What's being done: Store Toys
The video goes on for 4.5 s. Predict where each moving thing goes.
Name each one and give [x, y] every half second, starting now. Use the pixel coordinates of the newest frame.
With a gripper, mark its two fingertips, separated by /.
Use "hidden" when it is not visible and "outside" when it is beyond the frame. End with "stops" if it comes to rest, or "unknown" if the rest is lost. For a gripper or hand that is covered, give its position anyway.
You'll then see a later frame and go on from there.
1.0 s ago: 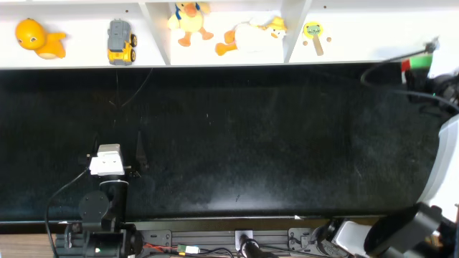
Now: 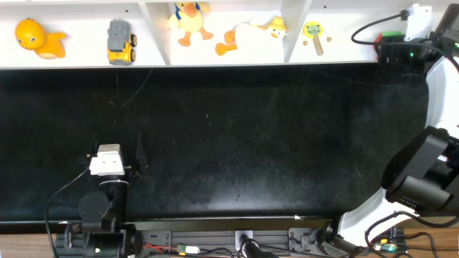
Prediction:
robot's right gripper: [378, 48]/[409, 42] [377, 62]/[414, 56] [355, 89]/[396, 91] [315, 121]/[352, 124] [322, 128]/[359, 134] [328, 125]/[367, 131] [317, 129]/[357, 127] [313, 130]/[353, 126] stops

